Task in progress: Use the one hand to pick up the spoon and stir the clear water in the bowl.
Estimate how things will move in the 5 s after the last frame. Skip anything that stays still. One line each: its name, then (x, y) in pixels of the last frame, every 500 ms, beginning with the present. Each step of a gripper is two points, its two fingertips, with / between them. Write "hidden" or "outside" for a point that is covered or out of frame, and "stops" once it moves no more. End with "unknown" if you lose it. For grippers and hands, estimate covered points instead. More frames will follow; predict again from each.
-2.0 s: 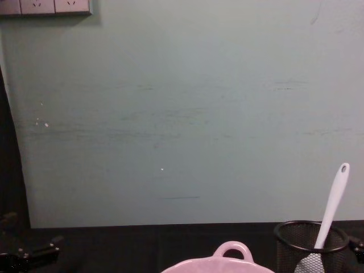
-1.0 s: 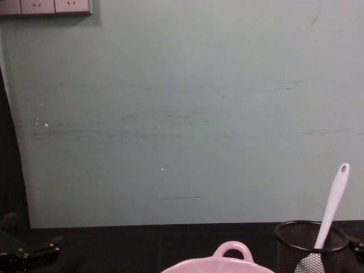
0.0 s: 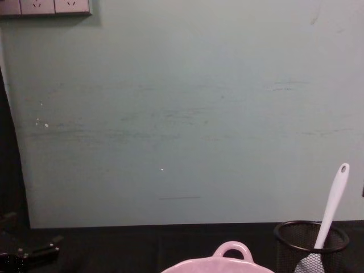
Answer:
white silicone spatula: (323, 232) (323, 232) (323, 232) (323, 232) (323, 232) (323, 232) (322, 231) (320, 229) (326, 219) (320, 169) (290, 137)
robot's right gripper: outside (342, 178)/outside (320, 172)/(345, 192) (316, 176)/(342, 194) (311, 179)/(338, 196) (312, 180)/(336, 196) (318, 184)/(330, 192) (325, 188)/(328, 190) (330, 171)/(335, 172) (320, 112)/(325, 113) (289, 76)/(293, 76)

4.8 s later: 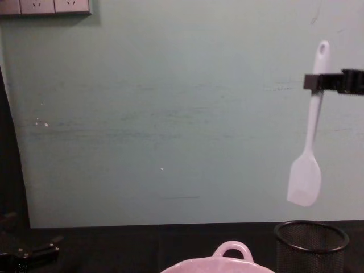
white silicone spatula: (309, 133) (260, 143) (224, 194) (206, 224) (201, 231) (200, 230) (200, 230) (200, 233) (196, 248) (179, 246) (187, 235)
robot's right gripper: (306, 79)/(310, 79) (250, 93)/(254, 93) (208, 143)/(212, 141) (192, 176)/(196, 174) (187, 180)/(192, 177) (187, 179)/(192, 177) (187, 179)/(192, 176) (186, 181)/(190, 178) (189, 192)/(193, 188) (157, 197)/(162, 194) (166, 184)/(171, 181)

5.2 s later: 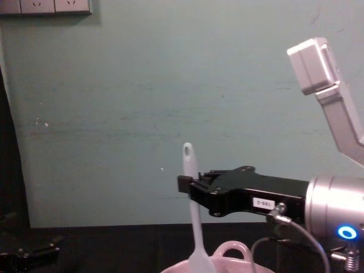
white silicone spatula: (197, 230) (231, 235) (207, 249) (187, 255) (182, 231) (223, 226) (221, 252) (170, 257) (199, 248) (227, 238) (226, 242)
robot's right gripper: (183, 182)/(187, 179) (216, 186)/(220, 183) (213, 196)/(218, 193) (166, 204)/(171, 200) (165, 182)/(170, 179) (207, 177)/(212, 174) (205, 196)/(210, 193) (152, 202)/(157, 199) (161, 184)/(166, 181) (210, 182)/(215, 179) (210, 192)/(215, 189)

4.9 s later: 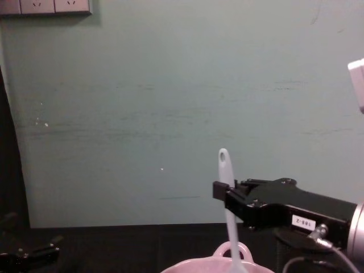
white silicone spatula: (233, 241) (197, 247) (191, 244) (232, 229) (224, 253) (177, 255) (202, 241) (193, 245) (183, 250) (173, 255) (197, 234)
robot's right gripper: (218, 188)/(223, 185) (167, 208)/(172, 204) (167, 186)/(172, 183) (215, 178)/(220, 176) (207, 196)/(212, 193) (159, 200)/(164, 197) (183, 188)/(188, 186) (219, 192)/(223, 189) (180, 209)/(186, 206) (149, 200)/(154, 197) (190, 188)/(195, 185)

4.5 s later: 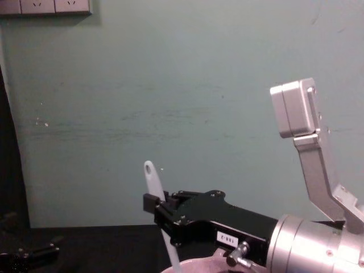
white silicone spatula: (173, 255) (197, 234) (220, 213) (259, 164) (309, 154) (328, 163) (325, 185) (320, 211) (319, 223) (320, 228) (322, 230)
robot's right gripper: (149, 200)/(154, 197) (190, 188)/(195, 185) (210, 174)/(215, 171) (247, 105)/(253, 104) (323, 82)/(329, 83) (331, 106)/(336, 107) (329, 132)/(334, 134) (321, 160)/(326, 162) (323, 173)/(328, 175) (325, 181)/(330, 184) (322, 180)/(331, 184)

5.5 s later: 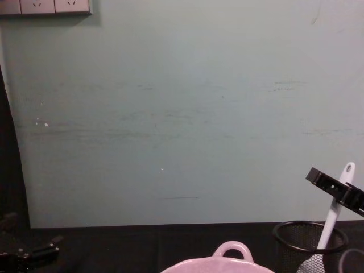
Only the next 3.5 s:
robot's right gripper: (312, 175)/(337, 186) (307, 172)/(344, 189) (325, 200)/outside (338, 213)/outside outside outside outside outside

